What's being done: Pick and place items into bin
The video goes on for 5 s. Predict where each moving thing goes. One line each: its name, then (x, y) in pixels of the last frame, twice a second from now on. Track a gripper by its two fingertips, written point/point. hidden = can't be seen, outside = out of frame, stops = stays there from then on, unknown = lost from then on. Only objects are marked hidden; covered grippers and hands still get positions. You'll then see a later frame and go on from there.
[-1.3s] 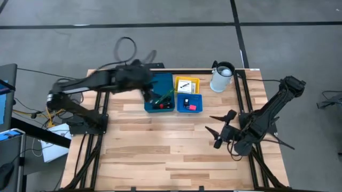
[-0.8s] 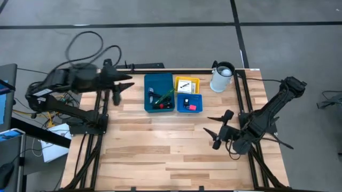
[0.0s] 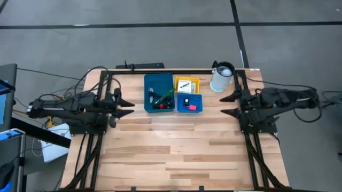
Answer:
robot's right gripper: (219, 112)/(218, 102) (232, 107)/(231, 98) (222, 116)/(220, 106) (215, 119)/(214, 110) stops

